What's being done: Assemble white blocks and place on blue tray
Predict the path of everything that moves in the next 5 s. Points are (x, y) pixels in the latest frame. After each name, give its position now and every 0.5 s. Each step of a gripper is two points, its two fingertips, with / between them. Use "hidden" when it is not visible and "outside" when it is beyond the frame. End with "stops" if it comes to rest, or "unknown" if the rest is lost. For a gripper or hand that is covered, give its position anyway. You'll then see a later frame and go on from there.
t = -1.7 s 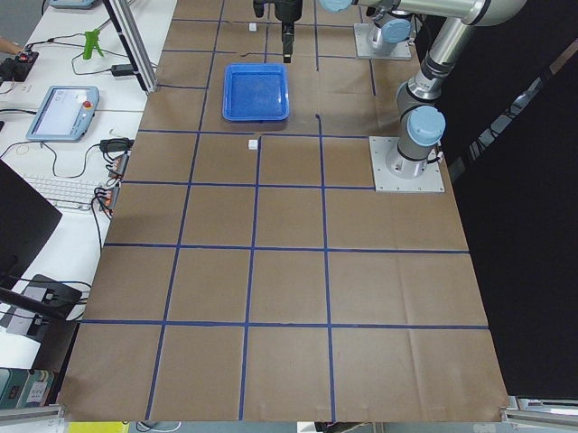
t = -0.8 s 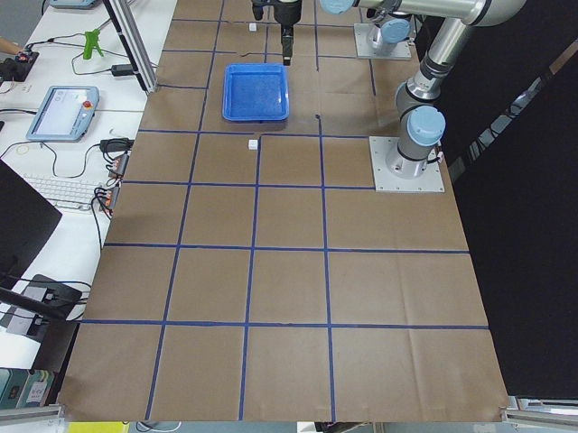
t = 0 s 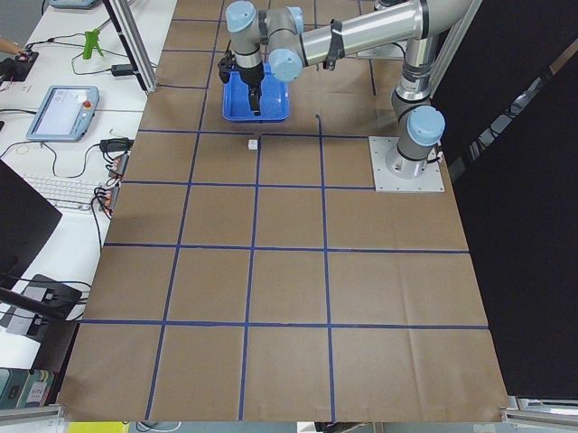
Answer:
white block: (253, 144) (253, 144) (253, 144) (253, 144) (253, 144) (253, 132) (254, 113) (256, 100) (259, 90) stops
robot's left gripper: (259, 113)/(259, 95) (259, 138)/(258, 120) (257, 151)/(257, 133) (255, 154)/(255, 137) (254, 151)/(255, 140) (250, 146)/(252, 139) (248, 122)/(253, 117) (253, 102)/(261, 99) (257, 94)/(265, 94) stops
robot's right gripper: outside outside (266, 3)/(248, 2) (263, 21)/(246, 20) (263, 26)/(246, 25) (261, 28)/(248, 27) (257, 28)/(251, 28) (255, 17)/(248, 16) (256, 12)/(249, 11) (260, 24)/(253, 24) (261, 45)/(253, 44)

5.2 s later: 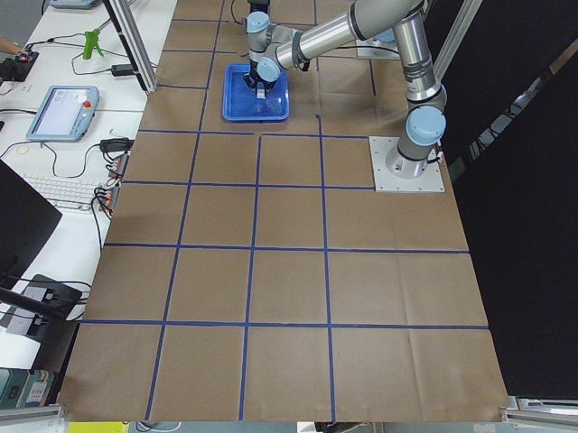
white block: hidden hidden hidden hidden hidden (261, 77) (260, 82) (261, 87) stops
robot's left gripper: (257, 95)/(265, 96) (259, 97)/(267, 96) (257, 95)/(268, 95) (251, 84)/(272, 83) (266, 71)/(289, 68) (278, 65)/(302, 59) (281, 64)/(301, 54) (287, 61)/(299, 46) (292, 58)/(292, 42) (286, 61)/(284, 44) (279, 62)/(278, 44)
robot's right gripper: (260, 52)/(252, 50) (258, 55)/(250, 54) (258, 56)/(250, 54) (259, 57)/(252, 55) (264, 66)/(256, 64) (266, 78)/(258, 77) (265, 85)/(257, 84) (265, 89)/(258, 89) stops

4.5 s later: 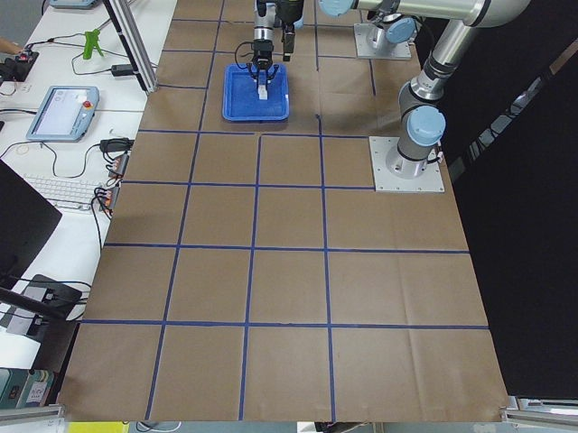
robot's left gripper: (285, 61)/(283, 44) (279, 62)/(277, 44) (273, 61)/(272, 43) (268, 59)/(267, 41) stops
robot's right gripper: (266, 91)/(259, 90) (267, 91)/(259, 90) (267, 91)/(259, 90) (267, 91)/(260, 90) (268, 91)/(259, 90) (268, 91)/(258, 90) (271, 85)/(251, 84) (265, 67)/(245, 65) (263, 40)/(244, 37) (266, 17)/(252, 11) outside

